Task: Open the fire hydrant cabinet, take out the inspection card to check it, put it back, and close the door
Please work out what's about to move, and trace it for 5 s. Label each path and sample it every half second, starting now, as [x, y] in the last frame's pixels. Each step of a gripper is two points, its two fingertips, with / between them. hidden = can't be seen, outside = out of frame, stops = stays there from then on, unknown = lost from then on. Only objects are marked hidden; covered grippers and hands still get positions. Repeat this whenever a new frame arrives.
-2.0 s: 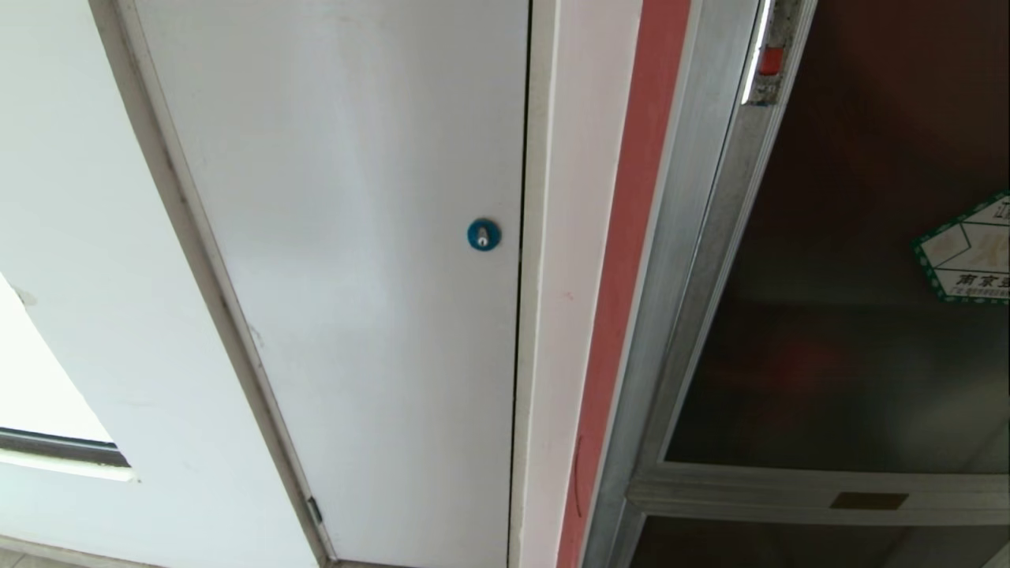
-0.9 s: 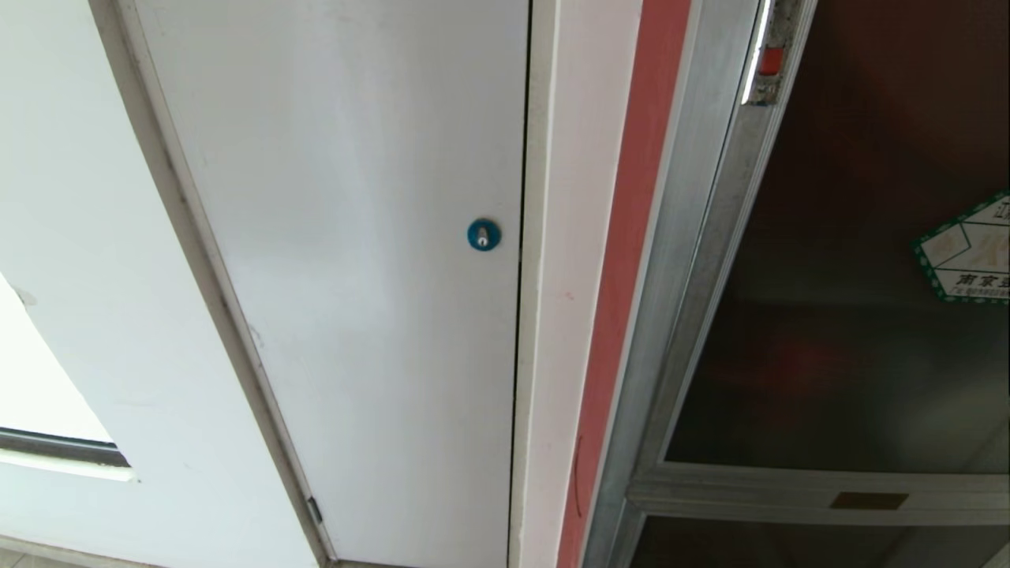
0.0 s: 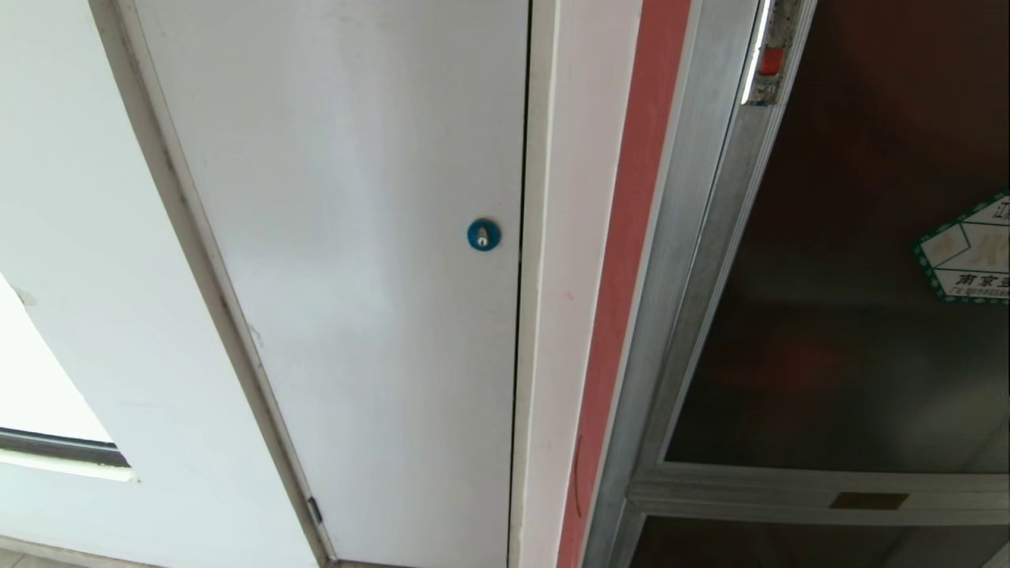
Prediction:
robot's right gripper: outside outside outside [955, 87]/[954, 88] [831, 46]/[831, 48] [788, 57]/[789, 58] [773, 70]/[774, 71] [766, 77]/[767, 78] [765, 86]/[766, 87] [781, 94]/[782, 95] [838, 83]/[839, 84]

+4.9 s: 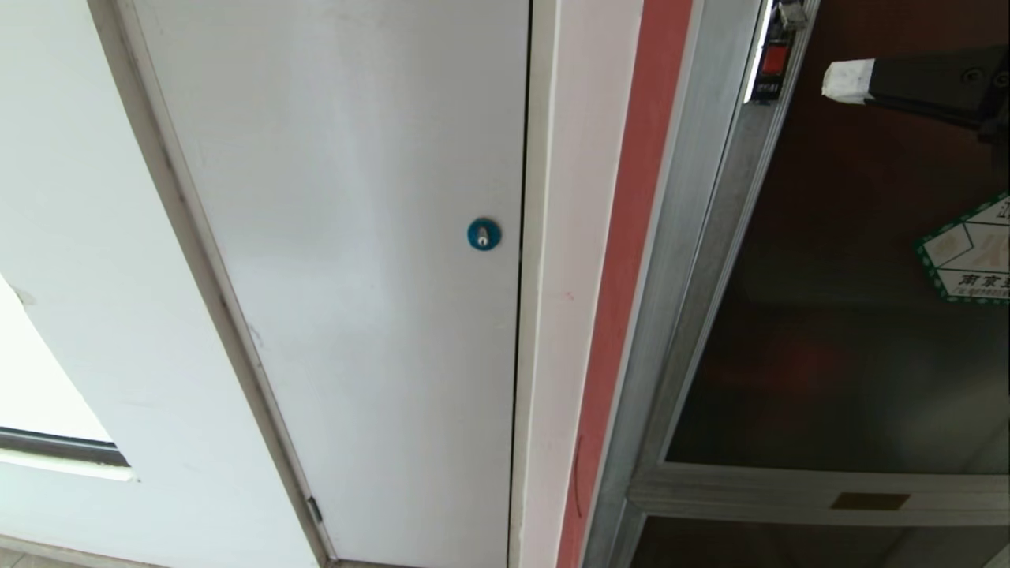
robot's right gripper: [831, 88]/[832, 90] [836, 87]/[839, 87] [808, 68]/[811, 68] [805, 73]/[808, 73] [831, 48]/[834, 47] [810, 44]/[860, 42] [751, 33]/[862, 28] [730, 39]/[861, 32] [728, 32]/[866, 26] [755, 27]/[845, 24] [779, 40]/[793, 39]

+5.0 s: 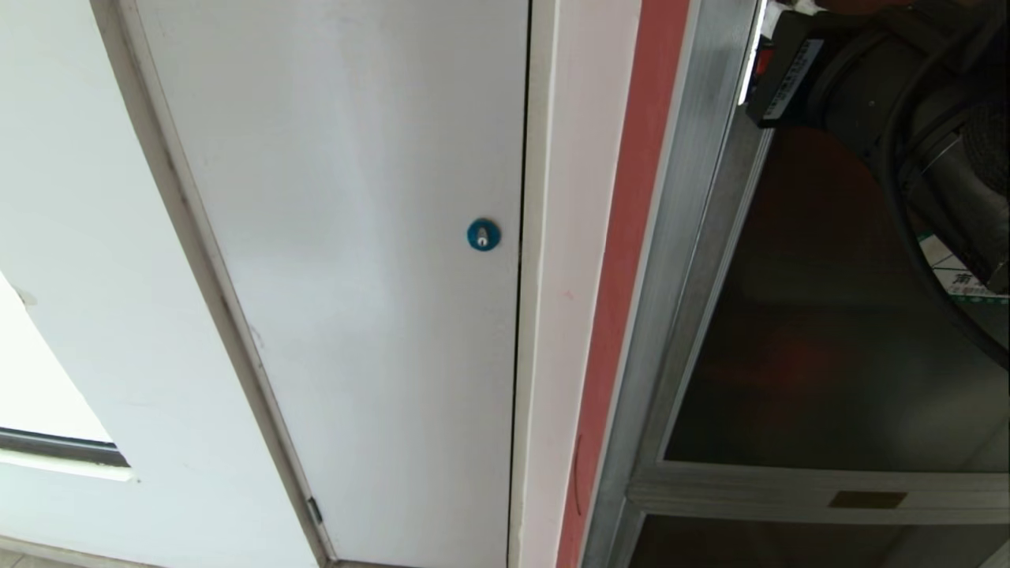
robot's right gripper: [779, 40]/[793, 39] [788, 33]/[803, 32] [816, 15]/[831, 15] [864, 8]/[880, 8] outside outside [963, 6]/[967, 6] [934, 49]/[937, 49] [980, 67]/[984, 67] outside outside

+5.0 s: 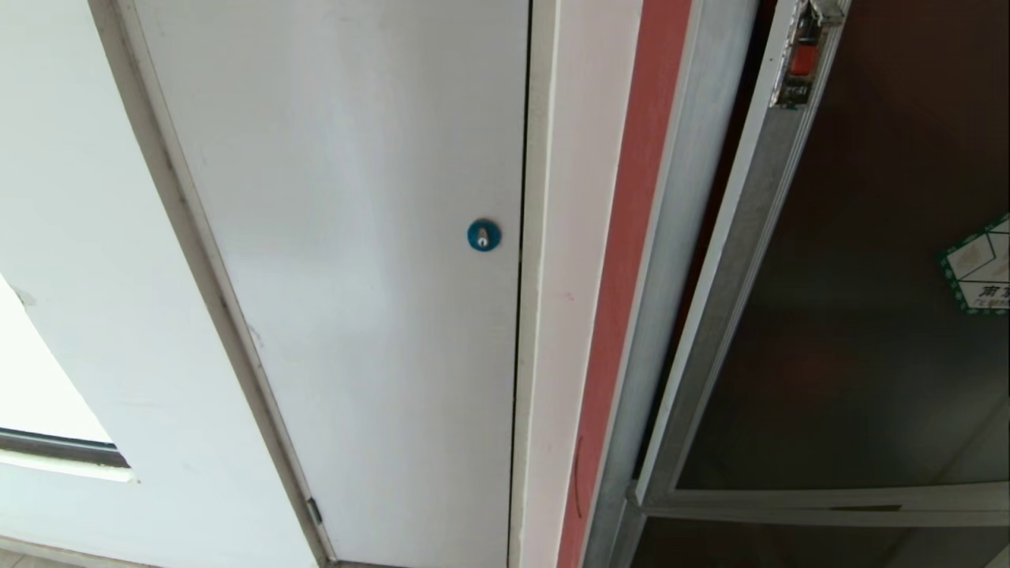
robot's left gripper: outside outside outside outside outside outside outside outside [56, 443]/[58, 447] [359, 276]/[360, 277] [531, 265]/[533, 266]

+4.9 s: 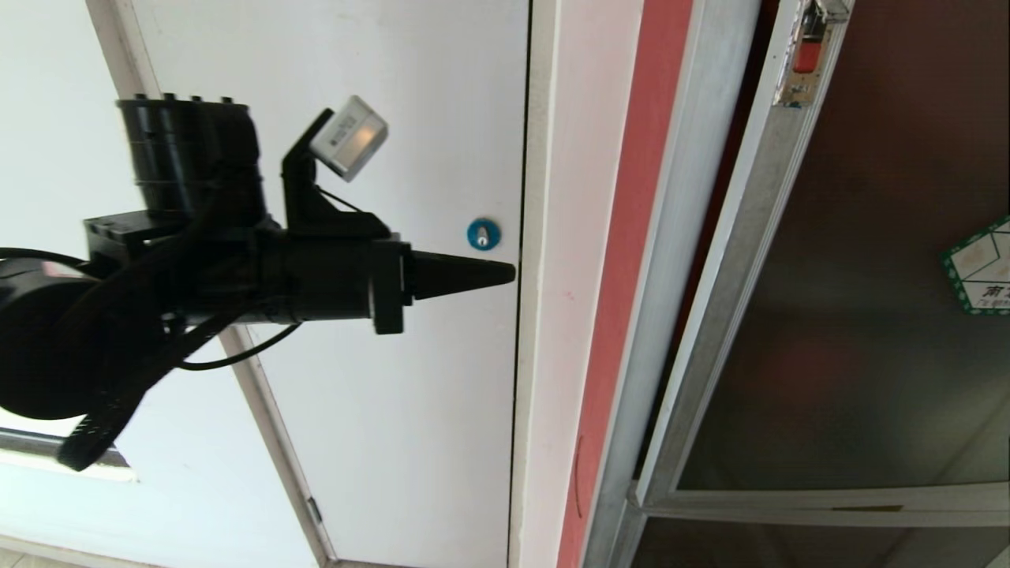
metal-framed glass cabinet door: [862, 278] [862, 278] [862, 278] [862, 278] [864, 281] [866, 283] [876, 297] [901, 348] [931, 407] [958, 484] hidden
robot's left gripper: [515, 264]/[516, 264] [608, 295]/[610, 296] [649, 318]/[651, 319] [664, 312]/[667, 313] [669, 321]/[671, 323] [696, 331]/[699, 332] [708, 345]/[711, 347] [754, 376]/[758, 378] [825, 436]/[830, 439] [904, 509]/[911, 514] outside

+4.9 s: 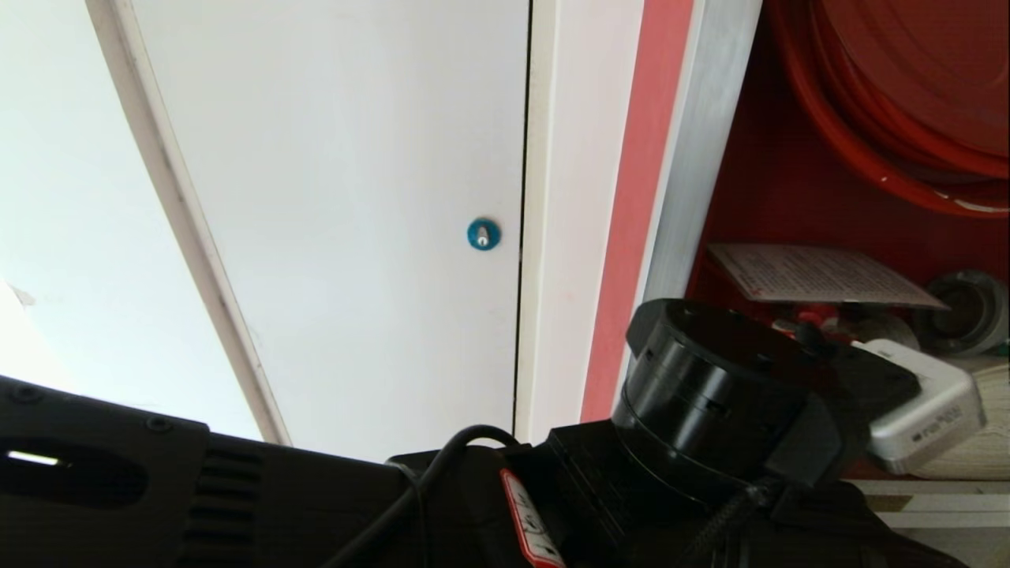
robot's left gripper: outside outside [973, 562]/outside [735, 403]/[739, 405] [564, 343]/[566, 344] [440, 330]/[442, 331] [290, 292]/[293, 293] outside outside outside outside

